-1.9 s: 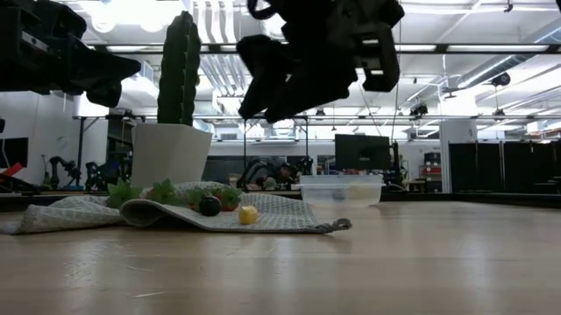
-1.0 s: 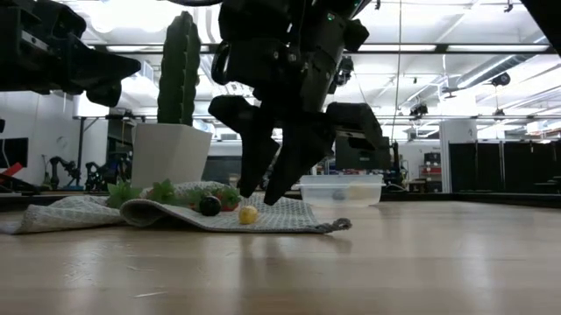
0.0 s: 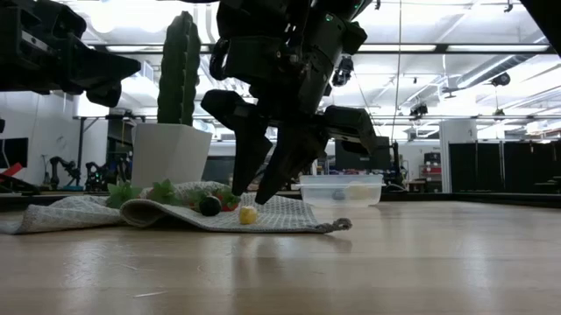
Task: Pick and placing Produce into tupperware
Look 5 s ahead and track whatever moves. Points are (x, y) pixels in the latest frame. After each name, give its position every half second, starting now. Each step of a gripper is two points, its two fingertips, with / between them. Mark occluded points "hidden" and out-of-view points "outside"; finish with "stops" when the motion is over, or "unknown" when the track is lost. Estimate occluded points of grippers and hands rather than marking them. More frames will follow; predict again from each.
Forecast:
yellow toy banana: (248, 214) (248, 214) (251, 215) (250, 215) (249, 215) (250, 200) (252, 169) (253, 153) (252, 133) (252, 125) (257, 137)
grey woven towel: (182, 212) (182, 212) (185, 212) (184, 212) (184, 212) (182, 210) (180, 205) (178, 199) (182, 189) (185, 184) (185, 189)
robot's right gripper: (259, 201)/(240, 194) (258, 206)/(239, 199) (262, 226)/(242, 219) (259, 224)/(242, 217) (253, 221)/(249, 219) (259, 214)/(255, 212) (250, 163)/(246, 162) (253, 159)/(250, 158) (251, 123)/(247, 122) (251, 130)/(248, 129) (252, 132)/(249, 131)

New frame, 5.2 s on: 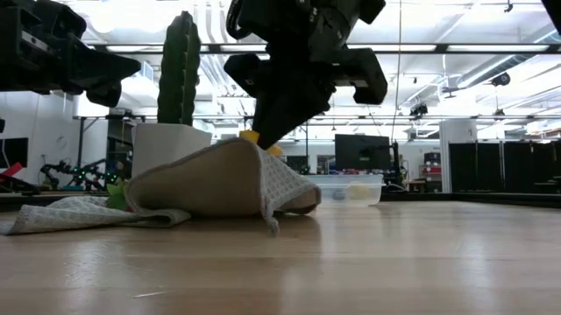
yellow toy banana: (260, 144) (269, 171) (288, 206) (287, 210) (285, 214) (285, 215) (285, 213) (283, 207) (280, 193) (283, 155) (310, 123)
grey woven towel: (185, 192) (184, 206) (201, 214) stops
toy strawberry: hidden (173, 192) (192, 196) stops
robot's right gripper: (260, 147)/(257, 146) (269, 177)/(266, 176) (287, 209)/(283, 207) (286, 207)/(280, 206) (286, 204)/(271, 199) (279, 199)/(267, 196) (278, 220)/(267, 217) (276, 212)/(268, 210) (266, 203)/(265, 202) (268, 147)/(268, 147) (304, 119)/(304, 119)

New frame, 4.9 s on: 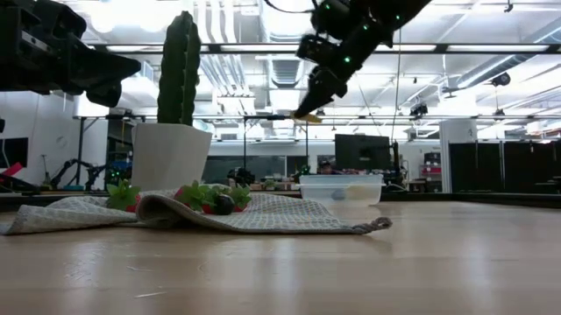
yellow toy banana: (305, 117) (327, 148) (331, 181) (332, 191) stops
robot's left gripper: (136, 71)/(136, 71) (136, 71)/(136, 71) (136, 71)/(136, 71) (136, 71)/(136, 71) (136, 71)/(136, 71) (136, 71)/(136, 71) (136, 71)/(136, 71) (136, 59)/(136, 59) (128, 7)/(128, 7) (159, 3)/outside (178, 26)/(172, 23)
robot's right gripper: (297, 117)/(297, 117) (317, 151)/(317, 151) (322, 187)/(322, 187) (324, 195)/(324, 195) (324, 194)/(324, 193) (317, 128)/(317, 130) outside outside (396, 44)/(391, 49) (385, 41)/(380, 46) (383, 71)/(378, 74)

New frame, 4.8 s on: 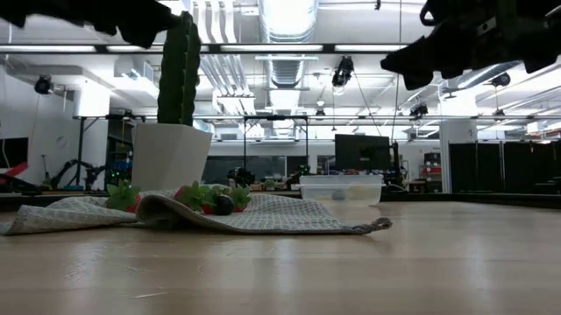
toy strawberry: (125, 198) (125, 198) (125, 198) (125, 198) (125, 198) (125, 199) (125, 199) (124, 200) (123, 200) (127, 187) (168, 129)
robot's left gripper: (176, 13)/(168, 9) (170, 71)/(164, 70) (147, 129)/(138, 131) (134, 166)/(123, 172) (132, 170)/(121, 178) (134, 172)/(126, 180) (135, 173)/(128, 180) (136, 178)/(128, 185) (129, 184)/(128, 185) (135, 167)/(135, 167) (169, 106)/(169, 106)
robot's right gripper: (384, 63)/(380, 66) (382, 75)/(378, 78) stops

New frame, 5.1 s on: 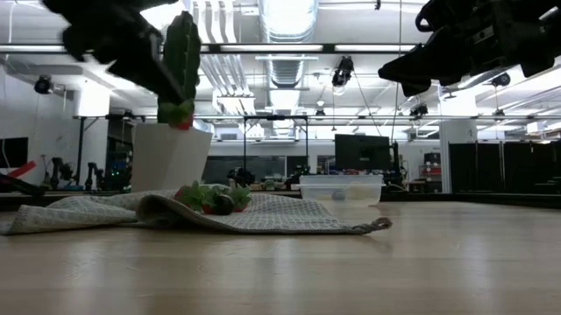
toy strawberry: (178, 116) (260, 89) (300, 100) (323, 125) (317, 118) (319, 66) (323, 29) (330, 48) (328, 54) stops
robot's left gripper: (183, 95)/(183, 95) (257, 71)/(257, 71) (291, 84)/(291, 84) (314, 108)/(314, 108) (309, 99)/(309, 99) (308, 46)/(308, 46) (304, 18)/(304, 18) (312, 29)/(312, 29) (310, 36)/(310, 36) stops
robot's right gripper: (381, 73)/(378, 75) (380, 71)/(377, 73) (380, 71)/(377, 73) (380, 71)/(377, 73) (381, 73)/(378, 76) (381, 75)/(377, 77) (379, 65)/(368, 66) (346, 67)/(338, 66) (319, 73)/(312, 71) (322, 69)/(315, 68) (320, 70)/(317, 70)

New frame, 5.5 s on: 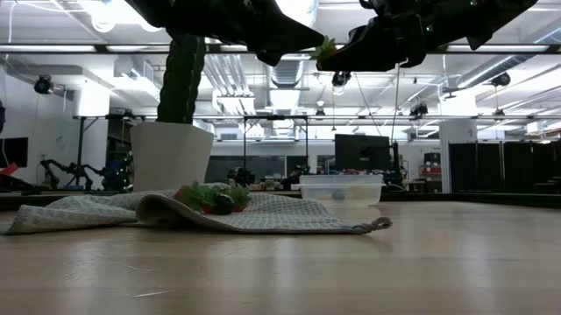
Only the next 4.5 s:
toy strawberry: (327, 55) (327, 55) (327, 56) (328, 61) (330, 80) (331, 114) (329, 147) (330, 175) (330, 184) (330, 190)
robot's left gripper: (311, 35)/(311, 35) (312, 32)/(310, 28) outside (166, 19)/(159, 11) (142, 31)/(130, 22) stops
robot's right gripper: (320, 70)/(317, 70) (320, 70)/(317, 70) (320, 71)/(317, 70) (321, 76)/(318, 75) (320, 89)/(319, 88) (334, 124)/(335, 123) (318, 155)/(320, 155) (324, 184)/(325, 183) stops

